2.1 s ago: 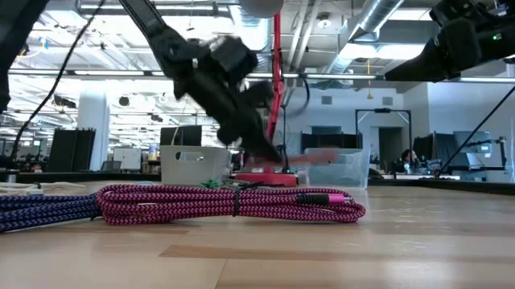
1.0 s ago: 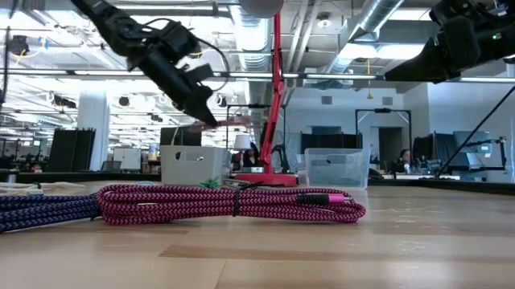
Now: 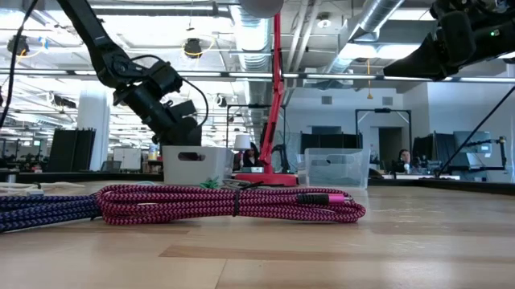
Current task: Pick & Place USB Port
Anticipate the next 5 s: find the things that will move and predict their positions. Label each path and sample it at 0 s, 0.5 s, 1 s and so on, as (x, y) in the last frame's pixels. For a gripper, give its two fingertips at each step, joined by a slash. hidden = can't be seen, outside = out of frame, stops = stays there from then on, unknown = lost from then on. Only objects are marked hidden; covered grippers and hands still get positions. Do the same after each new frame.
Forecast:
grey coiled cable: (262, 187) (262, 187) (262, 187) (262, 187) (262, 187) (262, 187) (262, 187) (262, 187) (266, 187) (271, 187) (275, 186)
robot's left gripper: (196, 158)/(196, 158) (198, 156)/(201, 156) (223, 126)/(224, 125) (224, 97)/(225, 95) stops
robot's right gripper: (384, 71)/(385, 72) (385, 72)/(385, 73) (384, 72)/(385, 73) (372, 80)/(372, 82) (338, 85)/(338, 87) (307, 109)/(309, 110) (293, 128)/(300, 130) (273, 158)/(285, 160) (256, 169)/(273, 171) (262, 198)/(279, 197) (272, 199)/(273, 199)

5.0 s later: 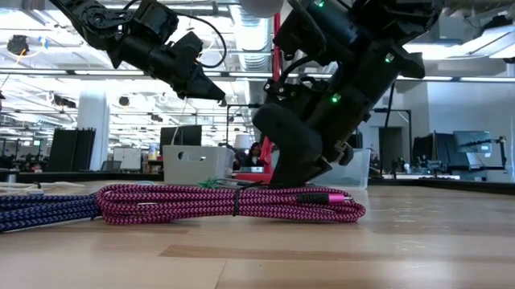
grey coiled cable: (275, 186) (283, 162) (300, 108) (322, 103) (331, 115) (331, 129) (332, 144) (333, 158) (339, 169) (341, 175) (342, 177)
robot's right gripper: (272, 199)/(273, 199) (281, 165)/(282, 165) (301, 110)/(301, 110) (323, 105)/(323, 105) (331, 118)/(332, 117) (328, 121)/(328, 121) (323, 143)/(324, 143) (326, 159)/(327, 159) (328, 160)/(329, 160) (323, 151)/(327, 151) (317, 100)/(320, 102)

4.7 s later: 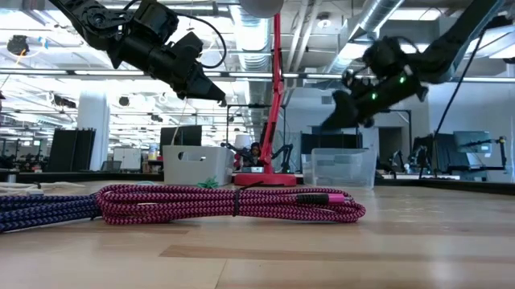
robot's right gripper: (319, 127)/(322, 128) (317, 91)/(318, 94) (321, 75)/(320, 80) (335, 57)/(330, 65) (329, 85)/(321, 92) (338, 115)/(327, 121) (307, 133)/(298, 136) (313, 171)/(299, 168) (300, 160)/(293, 158) (351, 149)/(326, 159) (352, 105)/(321, 128)

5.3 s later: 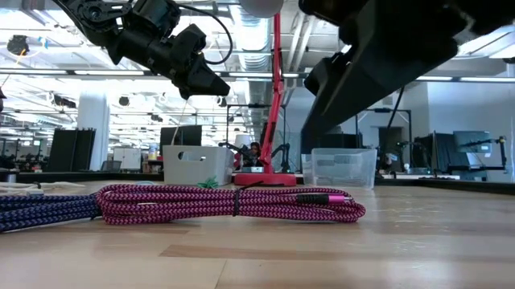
pink and black braided cable: (230, 204) (229, 203) (230, 197) (237, 165) (245, 133) (259, 109) (277, 101) (291, 100) (298, 112) (314, 122) (324, 142)
robot's right gripper: (328, 115)/(306, 132) (328, 176)/(307, 182) (292, 214)/(281, 212) (279, 208)/(277, 208) (267, 137)/(267, 137) (283, 116)/(283, 116) (298, 111)/(298, 111) (304, 108)/(304, 108) (307, 118)/(307, 117) (320, 127)/(321, 126) (341, 142)/(342, 142)

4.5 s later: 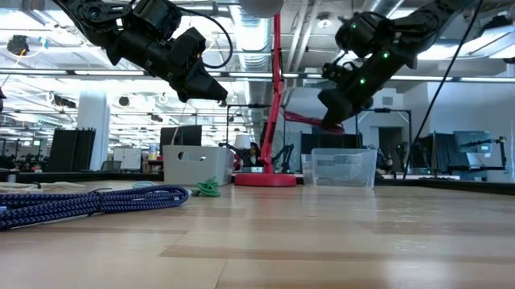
pink and black braided cable: (314, 122) (324, 142) (334, 162) (341, 174) stops
robot's left gripper: (225, 97)/(226, 94) (225, 97)/(226, 94) (225, 97)/(226, 94) (225, 97)/(226, 94) (219, 104)/(218, 99) (220, 101)/(219, 95) (222, 98)/(223, 91) (216, 125)/(218, 120) (208, 149)/(216, 136) (207, 156)/(217, 145) (222, 164)/(231, 155)
robot's right gripper: (320, 127)/(321, 126) (341, 142)/(342, 142) (345, 147)/(347, 146) (340, 142)/(343, 140) (323, 103)/(326, 103) (321, 89)/(324, 90) (320, 87)/(323, 88) (320, 86)/(322, 87) (323, 91)/(325, 91) (324, 92)/(326, 92) (331, 101)/(332, 101)

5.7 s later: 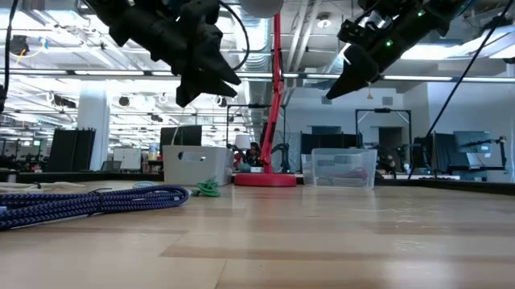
green coiled cable: (207, 188) (207, 188) (207, 188) (207, 188) (207, 188) (220, 188) (230, 188) (231, 188) (234, 186) (238, 170) (242, 146)
robot's left gripper: (235, 93)/(238, 82) (235, 100)/(241, 90) (217, 122)/(229, 110) (212, 154)/(226, 145) (194, 159)/(210, 152) (198, 188)/(213, 183) (215, 185)/(229, 178) (224, 191)/(238, 184) (227, 202)/(233, 200) (241, 174)/(242, 173) (248, 124)/(249, 124)
robot's right gripper: (327, 97)/(329, 97) (327, 97)/(329, 97) (330, 101)/(332, 100) (330, 102)/(332, 101) (330, 102)/(332, 101) (330, 102)/(332, 101) (330, 102)/(332, 101) (330, 102)/(332, 101) (330, 102)/(332, 101) (332, 104)/(334, 103) (336, 104)/(337, 102)

